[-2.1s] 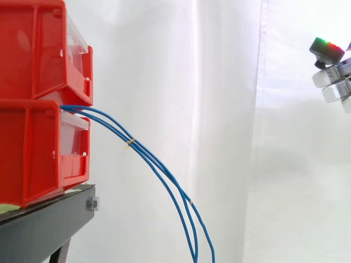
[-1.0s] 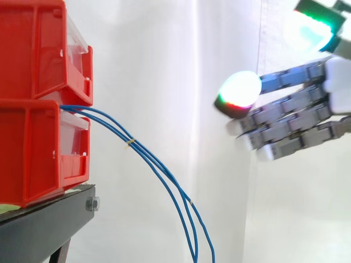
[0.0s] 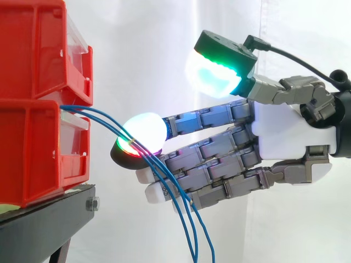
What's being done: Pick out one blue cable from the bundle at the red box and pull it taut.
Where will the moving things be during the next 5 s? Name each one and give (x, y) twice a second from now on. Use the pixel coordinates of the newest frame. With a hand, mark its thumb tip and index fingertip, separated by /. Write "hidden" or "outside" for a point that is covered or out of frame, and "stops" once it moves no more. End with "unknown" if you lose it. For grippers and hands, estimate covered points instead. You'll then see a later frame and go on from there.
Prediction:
blue cable: (161, 163) (161, 163) (162, 163) (163, 163) (165, 162) (196, 144) (191, 136) (192, 134) (196, 129) (175, 123) (178, 107)
blue cable: (157, 163) (157, 163) (158, 163) (159, 162) (161, 161) (189, 142) (189, 138) (189, 135) (193, 131) (176, 125) (180, 110)
blue cable: (152, 166) (152, 166) (153, 166) (154, 165) (157, 163) (185, 147) (188, 138) (189, 136) (191, 133) (175, 126) (180, 111)
five-fingered robot hand: (194, 81)/(139, 123) (178, 120)/(121, 165) (173, 127)/(121, 167) (171, 125)/(125, 159) (169, 121)/(127, 150) (166, 108)/(130, 125) (164, 113)/(138, 121) (165, 111)/(133, 117) (177, 108)/(137, 115) (177, 118)/(143, 115) (187, 111)/(156, 104)

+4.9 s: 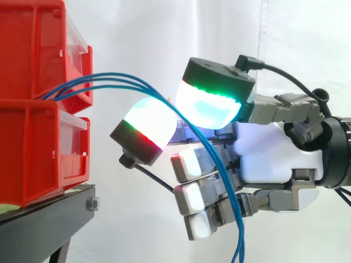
blue cable: (173, 108) (189, 103) (199, 103) (202, 104) (204, 103) (206, 100) (214, 98) (221, 97) (221, 97) (217, 95) (218, 98)
blue cable: (176, 111) (190, 105) (198, 103) (199, 102) (198, 99) (203, 98) (210, 96) (217, 94) (217, 94) (217, 95) (221, 99)
blue cable: (177, 112) (191, 106) (200, 105) (203, 107) (206, 106) (209, 103) (218, 103) (227, 102) (227, 103) (227, 104) (228, 106)
five-fingered robot hand: (183, 113)/(151, 105) (196, 106)/(169, 101) (202, 103)/(180, 100) (203, 103)/(184, 101) (207, 102)/(187, 101) (211, 100)/(191, 99) (219, 96)/(195, 95) (225, 93)/(199, 91) (225, 93)/(199, 92) (222, 92)/(200, 93) (219, 92)/(199, 97)

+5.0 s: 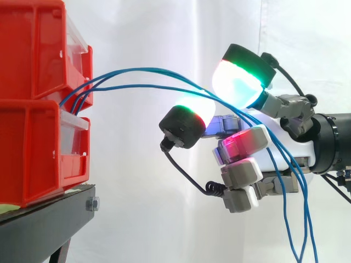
blue cable: (218, 98) (227, 101) (228, 103) (226, 107) (221, 107) (223, 103) (228, 101) (226, 97) (228, 98) (231, 101) (234, 102)
blue cable: (221, 100) (217, 96) (216, 98) (220, 100) (221, 99) (221, 98) (225, 96) (225, 94) (223, 94) (217, 94) (217, 96)
blue cable: (228, 106) (230, 106) (233, 107) (232, 109) (229, 111) (231, 106) (236, 105) stops
five-fingered robot hand: (219, 92)/(199, 98) (202, 93)/(199, 98) (209, 79)/(197, 100) (212, 90)/(196, 101) (212, 98)/(196, 101) (218, 95)/(201, 98) (223, 92)/(205, 94) (227, 91)/(207, 92) (225, 91)/(206, 93) (210, 93)/(201, 95) (198, 80)/(201, 98)

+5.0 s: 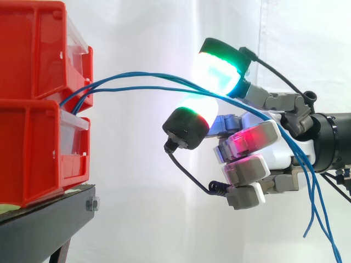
blue cable: (234, 102) (236, 104) (216, 103) (220, 103) (218, 98) (216, 97) (222, 106) (221, 110) (222, 113) (219, 109) (218, 108)
blue cable: (217, 96) (219, 97) (202, 92) (210, 94) (205, 90) (203, 92) (208, 96) (199, 90) (204, 96) stops
blue cable: (239, 105) (242, 107) (219, 105) (225, 107) (223, 103) (220, 111) (227, 112) (219, 106) (224, 109) stops
five-fingered robot hand: (198, 80)/(201, 98) (233, 94)/(204, 100) (205, 98)/(198, 101) (198, 81)/(199, 101) (227, 94)/(200, 97) (230, 107)/(201, 96) (222, 102)/(199, 96) (210, 98)/(195, 94) (205, 94)/(195, 97) (203, 83)/(197, 97) (202, 84)/(198, 99)

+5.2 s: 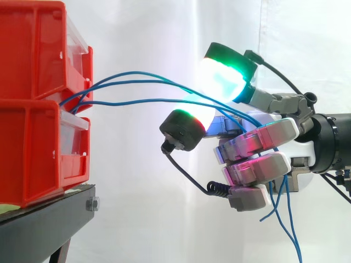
blue cable: (217, 108) (217, 110) (216, 109) (218, 109) (224, 107) (226, 108) (227, 109) (226, 109) (225, 110) stops
blue cable: (206, 98) (206, 98) (207, 98) (209, 99) (208, 98) (209, 98) (205, 103) (186, 124) (166, 145) (168, 153) (174, 151)
blue cable: (223, 108) (223, 108) (222, 109) (223, 110) (223, 110) (224, 110) (214, 116) (163, 144) (112, 171) (111, 185) (122, 183)
five-fingered robot hand: (201, 88)/(199, 100) (207, 98)/(199, 101) (194, 91)/(199, 101) (199, 98)/(200, 104) (209, 91)/(200, 103) (209, 94)/(201, 103) (211, 98)/(202, 104) (216, 101)/(207, 107) (222, 103)/(212, 111) (224, 105)/(215, 112) (225, 109)/(216, 114)

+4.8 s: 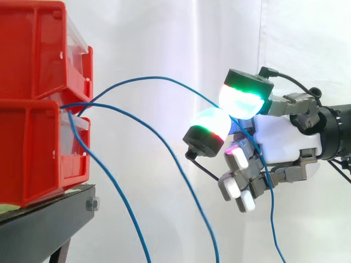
blue cable: (223, 111) (227, 112) (238, 111) (247, 108) (254, 100) (254, 94) (252, 91) (247, 81) (243, 75) (244, 85) (244, 96)
blue cable: (116, 184) (127, 182) (122, 185) (120, 187) stops
five-fingered robot hand: (225, 109)/(216, 113) (229, 110)/(219, 115) (246, 112)/(236, 118) (256, 108)/(248, 116) (256, 95)/(252, 106) (254, 92)/(252, 100) (255, 87)/(248, 96) (251, 79)/(243, 85) (249, 79)/(241, 80) (253, 91)/(245, 93) (257, 103)/(248, 106)

